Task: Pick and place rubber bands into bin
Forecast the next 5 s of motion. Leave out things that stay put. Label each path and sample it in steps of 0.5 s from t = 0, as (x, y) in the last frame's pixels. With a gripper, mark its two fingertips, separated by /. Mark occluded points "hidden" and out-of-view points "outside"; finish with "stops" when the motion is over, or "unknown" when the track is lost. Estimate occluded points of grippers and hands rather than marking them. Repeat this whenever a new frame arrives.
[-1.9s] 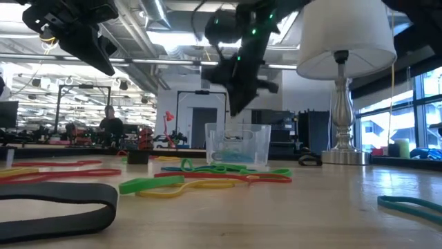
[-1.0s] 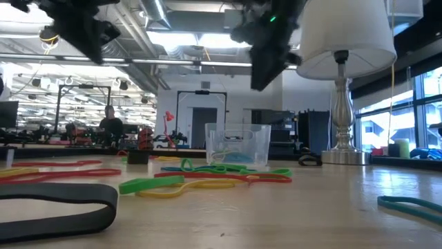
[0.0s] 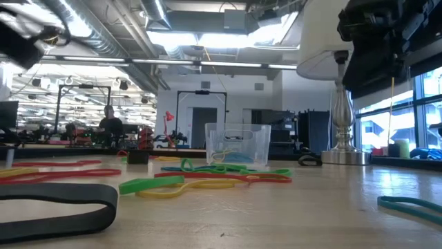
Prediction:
robot's left gripper: outside outside outside outside (125, 49)/(125, 49) (220, 68)/(220, 67) (236, 125)/(236, 125) (238, 139)/(239, 139) (236, 118)/(238, 118) (214, 78)/(214, 78) (146, 121)/(146, 121)
robot's right gripper: (345, 85)/(347, 90) (342, 83)/(344, 87) (341, 82)/(343, 87) (341, 82)/(343, 86) (329, 71)/(331, 77) (325, 69)/(327, 75) (320, 68)/(324, 74) (318, 68)/(323, 74) (321, 71)/(325, 76) (324, 74)/(328, 78) (324, 78)/(326, 81)

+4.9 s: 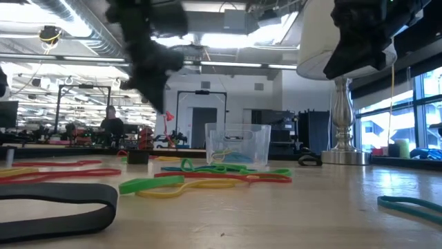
teal rubber band: (416, 209) (416, 209) (416, 209) (416, 209) (416, 209) (416, 209) (414, 210) (352, 172) (242, 137) (195, 97) (189, 96)
robot's left gripper: (160, 115)/(160, 115) (132, 107)/(132, 107) (118, 88)/(118, 88) (112, 84)/(112, 83) (112, 83)/(112, 83) (111, 84)/(111, 84) (111, 84)/(111, 83) (111, 83)/(111, 83) (110, 83)/(110, 83) (110, 83)/(110, 83) (114, 84)/(114, 84)
robot's right gripper: (325, 74)/(327, 78) (320, 132)/(320, 132) (308, 145)/(307, 145) (386, 144)/(354, 147) (400, 180)/(362, 176) (432, 233)/(399, 226) (379, 199)/(378, 199) (282, 139)/(282, 139) (220, 79)/(220, 79) (203, 68)/(203, 68) (199, 60)/(199, 60)

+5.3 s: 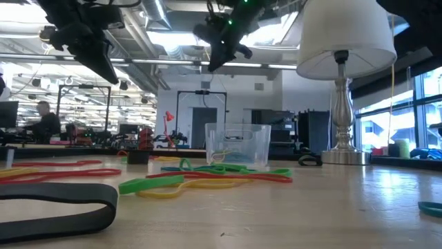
teal rubber band: (207, 102) (225, 129) (242, 127) (235, 107) (237, 124) (238, 141) (237, 149) (235, 153) stops
robot's left gripper: (116, 84)/(116, 84) (118, 84)/(118, 84) (119, 83)/(119, 83) (119, 82)/(119, 82) (119, 83)/(119, 83) (119, 83)/(119, 83) (117, 84)/(117, 84) (115, 84)/(115, 84) (109, 82)/(109, 82) (105, 106)/(105, 106) (97, 136)/(97, 136)
robot's right gripper: (209, 71)/(209, 71) (227, 100)/(227, 100) (250, 103)/(250, 103) (244, 77)/(244, 77) (243, 105)/(243, 105) (240, 120)/(240, 120) (243, 128)/(246, 128) (243, 113)/(248, 115) (259, 88)/(259, 88) (343, 98)/(343, 98) (368, 105)/(368, 106)

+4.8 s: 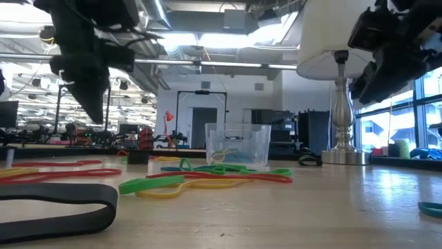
red rubber band: (57, 163) (57, 163) (57, 163) (71, 155) (147, 96) (213, 96) (236, 130) (232, 150) (233, 154) (233, 157) (233, 157)
robot's left gripper: (99, 126)/(99, 126) (80, 153)/(91, 154) (72, 169)/(83, 171) (91, 151)/(92, 151) (165, 73)/(165, 73) (228, 68)/(228, 68) (241, 122)/(242, 122) (230, 147)/(231, 147) (234, 132)/(236, 132) (236, 94)/(236, 94) (210, 92)/(210, 92)
robot's right gripper: (364, 101)/(364, 101) (368, 105)/(367, 105) (367, 105)/(367, 105) (367, 105)/(367, 105) (357, 102)/(356, 103) (357, 102)/(356, 102) (354, 102)/(353, 103) (349, 103)/(349, 103) (349, 102)/(348, 103) (338, 88)/(338, 89) (301, 76)/(301, 77)

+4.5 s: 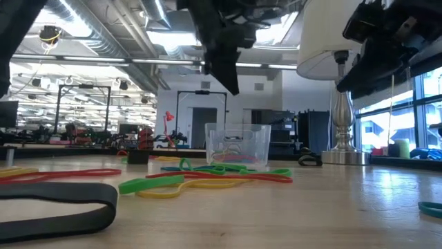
green rubber band: (266, 172) (266, 172) (266, 172) (267, 172) (267, 154) (247, 90) (243, 115) (241, 136) (243, 145) (244, 151) (244, 155)
robot's left gripper: (236, 94)/(236, 94) (210, 92)/(210, 92) (142, 86)/(142, 86) (123, 82)/(123, 82) (121, 84)/(121, 84) (133, 72)/(133, 72) (137, 75)/(137, 75) (138, 80)/(138, 80) (137, 81)/(136, 81) (137, 79)/(136, 79) (133, 75)/(132, 75)
robot's right gripper: (338, 88)/(338, 89) (301, 76)/(301, 77) (285, 130)/(286, 131) (279, 174)/(287, 175) (284, 173)/(285, 173) (245, 89)/(245, 89) (234, 98)/(234, 98) (247, 137)/(248, 137) (248, 141)/(252, 140) (245, 115)/(251, 116) (250, 92)/(255, 95)

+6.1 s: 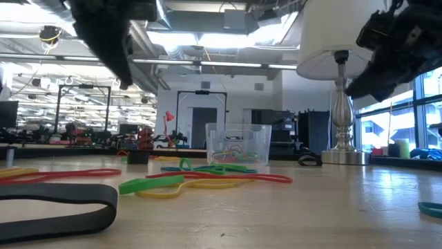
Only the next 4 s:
yellow rubber band: (17, 172) (17, 172) (17, 172) (63, 131) (141, 63) (205, 57) (239, 99) (244, 141) (239, 147)
robot's left gripper: (129, 86)/(129, 86) (60, 131)/(50, 132) (37, 163)/(22, 169) (16, 156)/(16, 156) (141, 33)/(141, 33) (228, 26)/(228, 26) (246, 91)/(246, 91) (248, 129)/(248, 129) (238, 135)/(238, 136)
robot's right gripper: (347, 92)/(347, 93) (350, 96)/(349, 96) (349, 95)/(349, 96) (349, 95)/(349, 96) (349, 95)/(349, 96) (349, 94)/(348, 95) (349, 94)/(348, 95) (340, 93)/(340, 94) (334, 97)/(334, 98)

